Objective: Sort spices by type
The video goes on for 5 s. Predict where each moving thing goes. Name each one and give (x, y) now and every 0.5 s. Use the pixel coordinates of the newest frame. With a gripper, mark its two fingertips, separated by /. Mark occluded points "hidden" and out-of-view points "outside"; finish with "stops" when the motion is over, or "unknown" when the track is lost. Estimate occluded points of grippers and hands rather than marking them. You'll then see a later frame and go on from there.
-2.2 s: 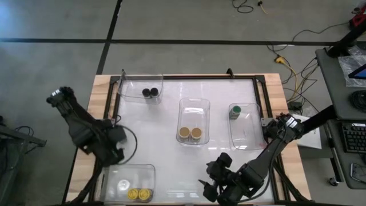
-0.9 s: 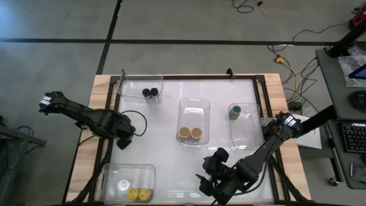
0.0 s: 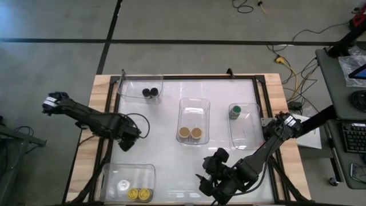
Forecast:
robot's left gripper: (116, 134)/(123, 142) (122, 138)/(127, 143) (145, 141)/(148, 148) (164, 159)/(166, 168) (179, 165)/(180, 174) (183, 156)/(184, 164) (187, 152)/(187, 160) (189, 152)/(190, 162) (189, 150)/(189, 163) (175, 143)/(175, 157) (162, 140)/(164, 153)
robot's right gripper: (196, 174)/(204, 160) (197, 176)/(204, 162) (206, 169)/(213, 155) (209, 163)/(216, 148) (220, 175)/(226, 158) (225, 182)/(231, 165) (223, 185)/(229, 168) (223, 186)/(229, 169) (216, 186)/(221, 169) (200, 178)/(203, 161) (187, 165)/(189, 150)

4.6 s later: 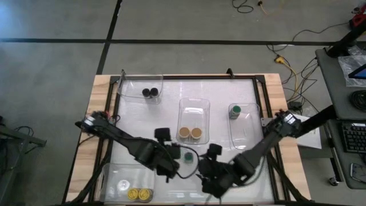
spice jar with green lid: (188, 158) hidden hidden hidden hidden hidden hidden hidden hidden (247, 120) (246, 118)
robot's left gripper: (171, 141)/(172, 155) (160, 140)/(162, 151) (158, 140)/(160, 151) (160, 141)/(162, 152) (160, 140)/(162, 151) (159, 139)/(161, 151) (159, 139)/(161, 150) (162, 141)/(164, 153) (164, 140)/(164, 152) (164, 136)/(166, 147) (166, 127)/(170, 138)
robot's right gripper: (197, 174)/(200, 157) (187, 163)/(188, 148) (187, 167)/(187, 152) (186, 165)/(186, 151) (186, 162)/(186, 155) (194, 157)/(193, 149) (211, 141)/(211, 132) (233, 130)/(234, 122) (241, 123)/(242, 115) (247, 121)/(247, 114) (247, 121)/(247, 114)

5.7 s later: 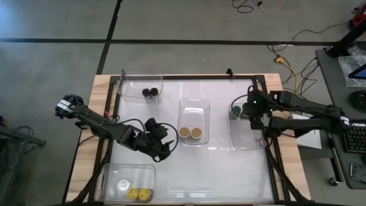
robot's right gripper: (244, 117)/(243, 110) (243, 117)/(242, 110) (242, 115)/(241, 108) (241, 116)/(240, 109) (240, 115)/(239, 108) (240, 114)/(239, 106) (244, 114)/(244, 105) (251, 120)/(251, 113) (249, 119)/(249, 113) (247, 116)/(247, 111) (251, 117)/(251, 111)

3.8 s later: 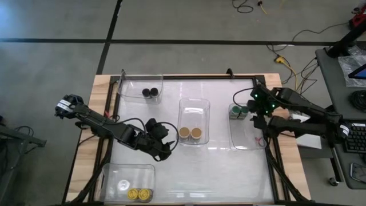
robot's left gripper: (170, 131)/(174, 141) (170, 131)/(175, 141) (170, 131)/(175, 141) (170, 130)/(175, 140) (170, 128)/(175, 138) (170, 128)/(175, 138) (170, 128)/(175, 138) (169, 127)/(175, 137) (173, 127)/(177, 139) (171, 127)/(175, 138) (159, 114)/(163, 126)
robot's right gripper: (250, 119)/(250, 113) (248, 118)/(248, 112) (248, 116)/(248, 110) (248, 123)/(248, 117) (242, 124)/(241, 120) (237, 119)/(237, 116) (236, 118)/(236, 116) (237, 117)/(237, 114) (238, 117)/(238, 115) (239, 116)/(239, 112) (238, 110)/(238, 107)

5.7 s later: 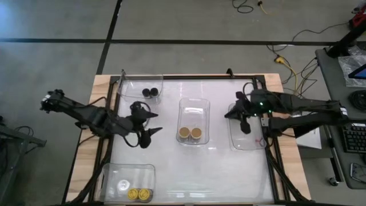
robot's left gripper: (159, 116)/(162, 127) (158, 110)/(160, 120) (151, 107)/(156, 115) (151, 111)/(155, 119) (146, 109)/(150, 118) (143, 109)/(146, 118) (144, 110)/(147, 120) (147, 119)/(146, 130) (147, 120)/(146, 131) stops
robot's right gripper: (224, 116)/(224, 116) (232, 112)/(232, 112) (234, 114)/(234, 114) (232, 117)/(232, 116) (235, 117)/(235, 117) (237, 124)/(237, 124) (233, 127)/(233, 127) stops

